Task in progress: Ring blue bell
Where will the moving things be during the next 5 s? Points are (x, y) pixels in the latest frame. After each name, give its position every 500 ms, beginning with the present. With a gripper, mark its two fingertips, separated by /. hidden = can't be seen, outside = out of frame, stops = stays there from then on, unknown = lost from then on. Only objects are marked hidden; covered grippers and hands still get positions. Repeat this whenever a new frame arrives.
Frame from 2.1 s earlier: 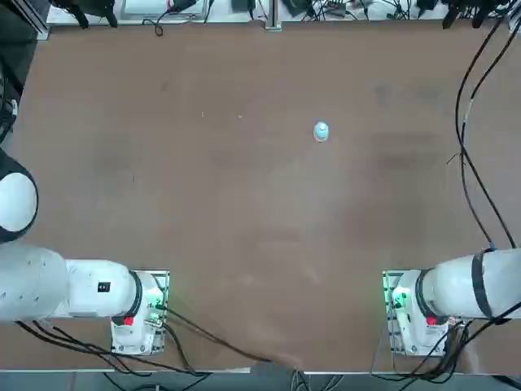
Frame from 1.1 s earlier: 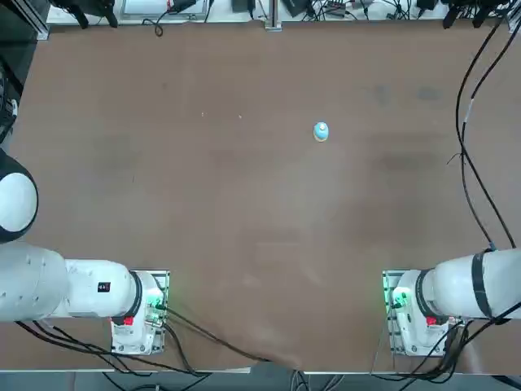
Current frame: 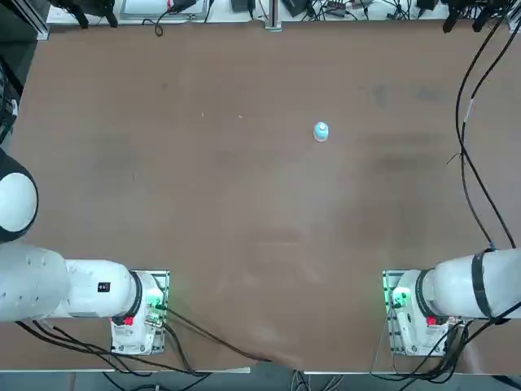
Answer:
right gripper: (446, 32)/(476, 31) (445, 35)/(474, 34) (445, 40)/(465, 40) (441, 48)/(448, 48) (418, 56)/(424, 56) (378, 74)/(384, 74) (341, 94)/(347, 95) (333, 110)/(338, 111) (330, 121)/(335, 122) (326, 125)/(331, 126) (323, 127)/(328, 128)

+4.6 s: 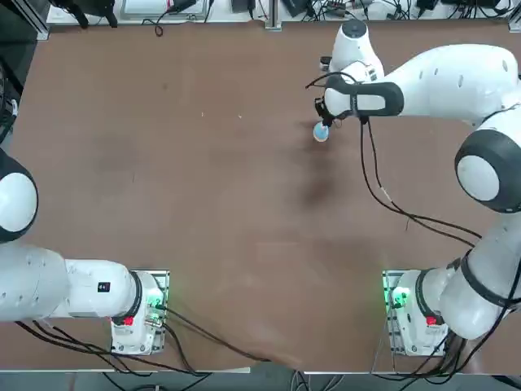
right gripper: (325, 125)/(330, 126) (323, 127)/(327, 128) (322, 127)/(326, 128) (321, 127)/(326, 128) (320, 127)/(324, 128) (319, 126)/(324, 127) (325, 116)/(329, 117) (340, 96)/(347, 97) (363, 73)/(373, 75) (398, 49)/(418, 51) (433, 27)/(461, 29)

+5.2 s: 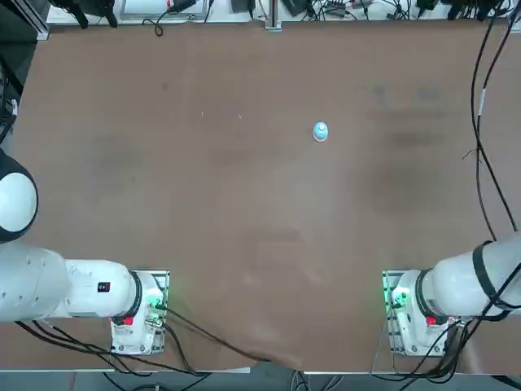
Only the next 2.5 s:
right gripper: (450, 20)/(480, 20) (456, 22)/(486, 21) (457, 39)/(488, 37) (456, 40)/(486, 37) (460, 33)/(490, 31) (457, 33)/(488, 29)

